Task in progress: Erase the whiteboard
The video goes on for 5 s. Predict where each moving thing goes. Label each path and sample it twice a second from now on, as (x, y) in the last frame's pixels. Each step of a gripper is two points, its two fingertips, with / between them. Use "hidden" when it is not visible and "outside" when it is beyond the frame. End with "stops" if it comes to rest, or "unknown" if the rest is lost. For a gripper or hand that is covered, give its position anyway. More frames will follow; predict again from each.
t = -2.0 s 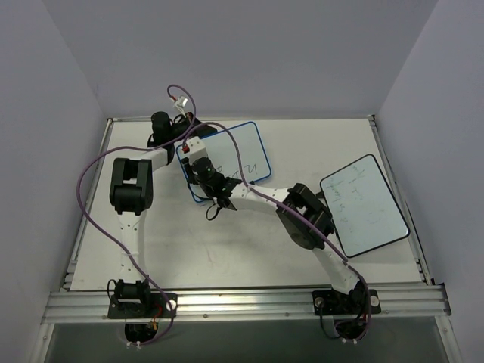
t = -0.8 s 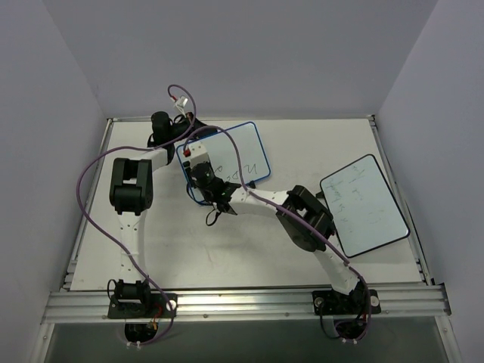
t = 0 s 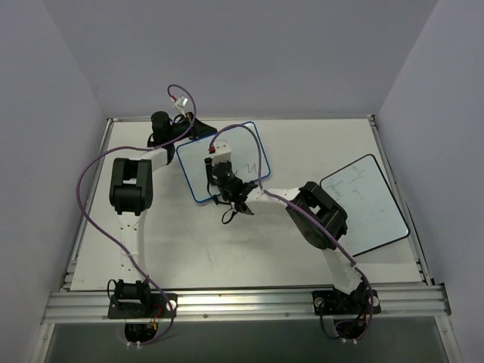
green eraser: hidden hidden hidden hidden hidden hidden (213, 179) (226, 174) hidden hidden hidden
robot's right gripper: (211, 167)/(219, 165) (225, 157)/(233, 156) (196, 172)/(204, 170) (202, 173)/(210, 170) (224, 165)/(232, 164) (212, 180)/(220, 178) (209, 183)/(217, 181) (220, 179)/(228, 178) (234, 172)/(242, 172) (213, 175)/(221, 173) (218, 172)/(226, 170)

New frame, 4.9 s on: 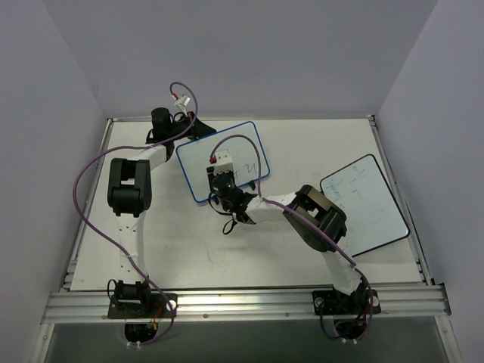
blue-framed whiteboard: (224, 161) (224, 161) (225, 165) (222, 169) (220, 171) stops
robot's left gripper: (216, 131)/(216, 131) (217, 132)/(217, 132) (221, 134)/(221, 134) (223, 135)/(223, 135) stops
robot's right gripper: (215, 174)/(223, 172) (245, 162)/(253, 162) (263, 167)/(270, 168) (258, 171)/(265, 171) (263, 173)/(271, 173) (257, 164)/(265, 164) (244, 164)/(252, 164) (231, 168)/(239, 167) (232, 170)/(240, 170) (243, 169)/(251, 169) (235, 174)/(243, 175)

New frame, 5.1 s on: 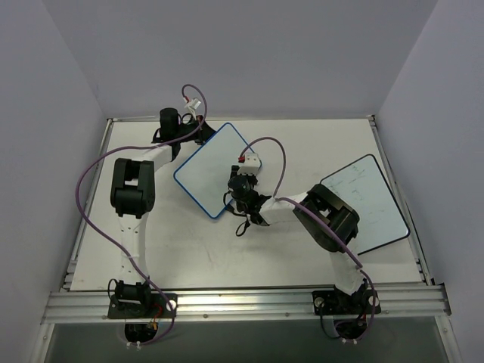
green eraser: hidden hidden hidden (225, 179) hidden hidden hidden hidden (291, 168) stops
robot's left gripper: (224, 137)/(224, 137) (224, 137)/(224, 137) (224, 137)/(224, 137) (223, 137)/(223, 137) (225, 137)/(225, 137) (216, 130)/(218, 130) (187, 116)/(190, 113) (170, 127)/(175, 123) (171, 139)/(178, 134) (166, 132)/(176, 128) (161, 146)/(174, 143)
robot's right gripper: (235, 175)/(242, 175) (244, 170)/(251, 170) (238, 173)/(245, 173) (213, 187)/(221, 187) (208, 195)/(216, 193) (233, 170)/(241, 170) (291, 148)/(299, 151) (290, 160)/(297, 162) (284, 164)/(300, 167) (281, 160)/(306, 165) (296, 139)/(324, 147)

